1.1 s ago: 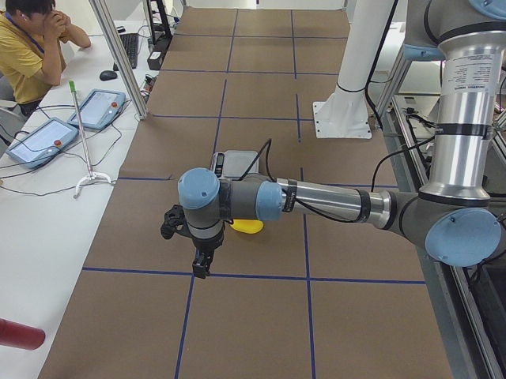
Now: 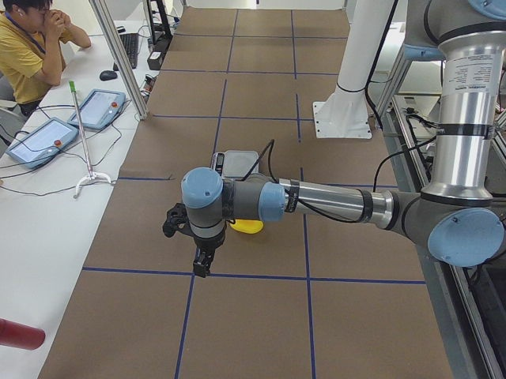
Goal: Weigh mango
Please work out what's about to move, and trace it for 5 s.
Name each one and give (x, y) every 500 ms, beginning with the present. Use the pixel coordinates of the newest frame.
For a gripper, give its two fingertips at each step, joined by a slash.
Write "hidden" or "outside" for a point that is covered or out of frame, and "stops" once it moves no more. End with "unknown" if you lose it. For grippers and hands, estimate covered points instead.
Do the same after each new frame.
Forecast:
yellow mango: (247, 224) (247, 224) (247, 224) (247, 224) (246, 223) (245, 218) (242, 195) (239, 169) (239, 158) stops
black robot gripper: (200, 276)/(206, 272) (202, 256)/(208, 253) (212, 245)/(218, 242) (224, 236)/(229, 231) (232, 228)/(238, 223) (235, 225)/(239, 219) (234, 202)/(237, 196) (232, 176)/(234, 170) (233, 165)/(234, 159) (232, 172)/(234, 166) (218, 215)/(221, 210)

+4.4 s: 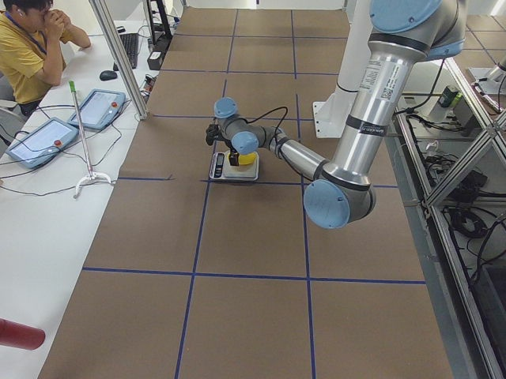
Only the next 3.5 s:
black robot gripper: (234, 166)/(236, 159) (220, 209)/(223, 203) (206, 252)/(210, 247) (206, 271)/(210, 266) (212, 280)/(215, 275) (218, 289)/(220, 284) (216, 289)/(218, 283) (213, 288)/(216, 282)

